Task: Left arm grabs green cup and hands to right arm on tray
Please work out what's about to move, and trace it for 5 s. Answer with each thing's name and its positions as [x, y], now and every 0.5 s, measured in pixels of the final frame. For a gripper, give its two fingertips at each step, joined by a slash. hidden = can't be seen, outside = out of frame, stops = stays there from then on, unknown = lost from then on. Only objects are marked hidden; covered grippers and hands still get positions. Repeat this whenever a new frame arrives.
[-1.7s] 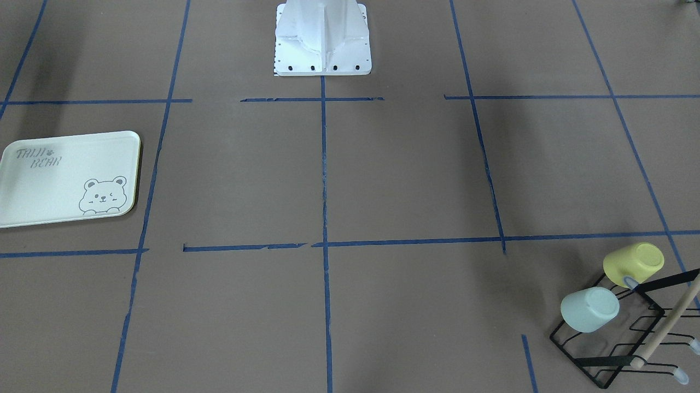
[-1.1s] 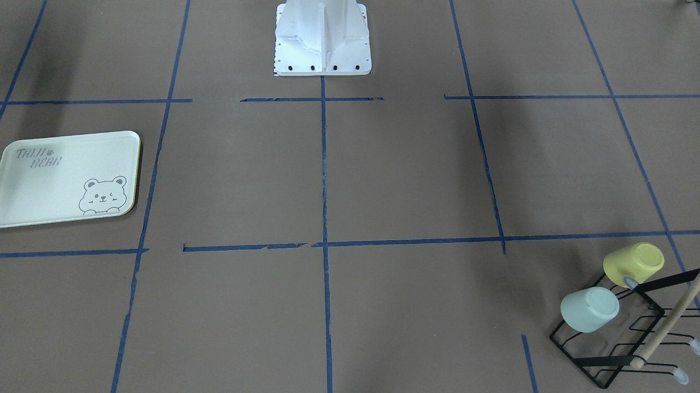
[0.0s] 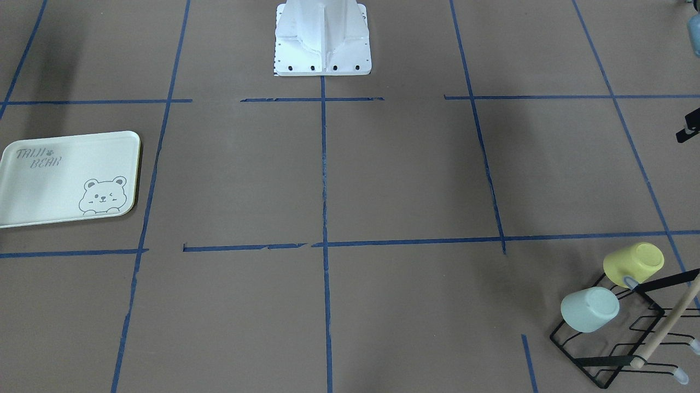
pale green cup: [590, 309] [590, 309] [590, 309] [590, 309] [590, 309] [590, 309] [590, 309] [590, 309] [590, 308] [590, 304] [585, 285]
robot's left gripper: outside/[678, 140] [679, 180]/[635, 175] [623, 210]/[576, 214] [624, 267]/[573, 279] [638, 307]/[587, 321] [639, 310]/[590, 325] [632, 304]/[585, 318] [624, 301]/[578, 313] [618, 299]/[575, 311] [607, 300]/[576, 309] [616, 272]/[583, 280]

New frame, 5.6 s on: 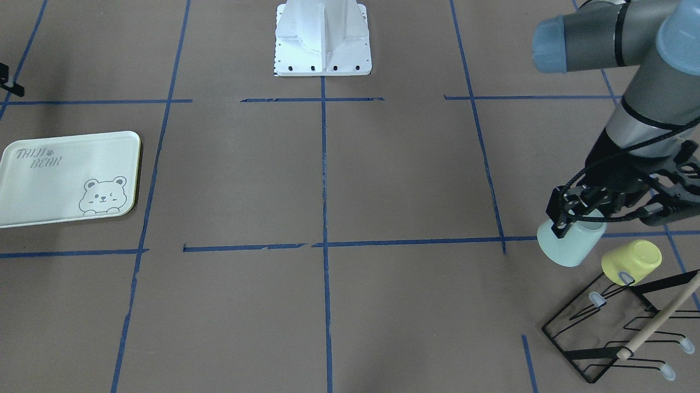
pale green cup: [571, 237] [467, 197] [365, 156] [339, 103] [336, 56] [337, 29] [339, 22] [339, 21] stops
robot's left gripper: [594, 224]/[560, 233] [481, 191]/[454, 199] [382, 147]/[362, 150] [349, 100]/[340, 95] [347, 56]/[343, 48] [345, 32]/[343, 22] [345, 29]/[346, 19] [345, 27]/[345, 16] stops
robot's right gripper: [23, 92]/outside [146, 121]/[112, 132] [252, 86]/[225, 102] [274, 13]/[259, 46] outside/[269, 30] outside/[286, 20] outside/[300, 9] outside/[311, 6] outside/[314, 13] outside/[318, 13] outside/[325, 6]

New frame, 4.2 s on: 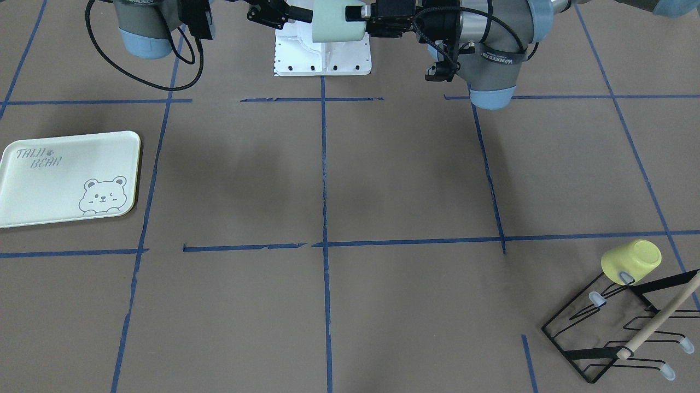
pale green cup: [339, 19] [337, 17] [336, 16] [334, 15] [330, 21] [327, 27] [303, 50] [247, 99] [169, 135] [83, 165] [39, 179]
robot's left gripper: [345, 24]/[345, 14] [343, 23]/[344, 12] [343, 22]/[343, 12] [343, 22]/[343, 12] [348, 25]/[349, 10] [349, 28]/[352, 12] [355, 40]/[359, 26] [361, 55]/[364, 42] [368, 92]/[367, 80] [391, 137]/[381, 124] [437, 181]/[416, 173]
robot's right gripper: outside/[315, 15] outside/[320, 11] outside/[331, 0] outside outside outside [309, 25]/[309, 27] [253, 80]/[253, 81] [188, 145]/[187, 145] [100, 171]/[99, 171] [44, 158]/[42, 158]

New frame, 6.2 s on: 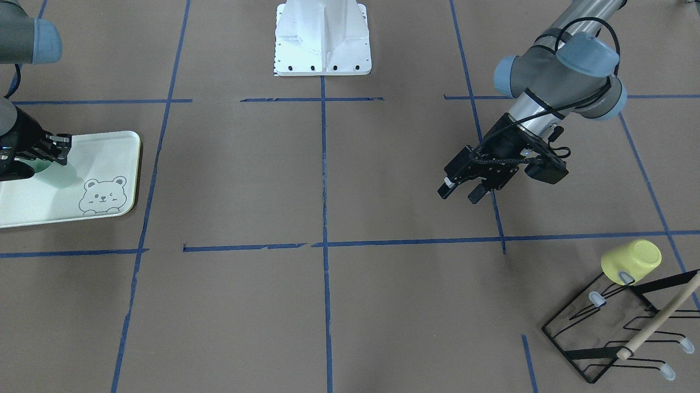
robot's left gripper: [469, 201]/[442, 196] [470, 201]/[443, 196] [483, 203]/[455, 198] [559, 203]/[525, 196] [681, 190]/[640, 177] outside outside outside outside outside outside
robot's right gripper: [66, 160]/[64, 160] [77, 160]/[61, 162] [62, 149]/[23, 153] outside outside outside outside outside outside stops

